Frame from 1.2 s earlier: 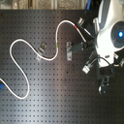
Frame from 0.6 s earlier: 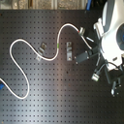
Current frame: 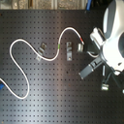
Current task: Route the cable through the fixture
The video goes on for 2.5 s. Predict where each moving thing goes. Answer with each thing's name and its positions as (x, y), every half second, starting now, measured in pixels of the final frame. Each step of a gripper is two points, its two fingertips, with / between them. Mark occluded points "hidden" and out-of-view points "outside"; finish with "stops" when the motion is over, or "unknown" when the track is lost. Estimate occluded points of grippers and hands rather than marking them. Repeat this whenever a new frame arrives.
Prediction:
robot gripper: (98, 57)/(97, 55) (101, 61)/(99, 60) (100, 62)/(98, 61) (100, 62)/(98, 61) (99, 63)/(97, 62) (98, 63)/(96, 62)

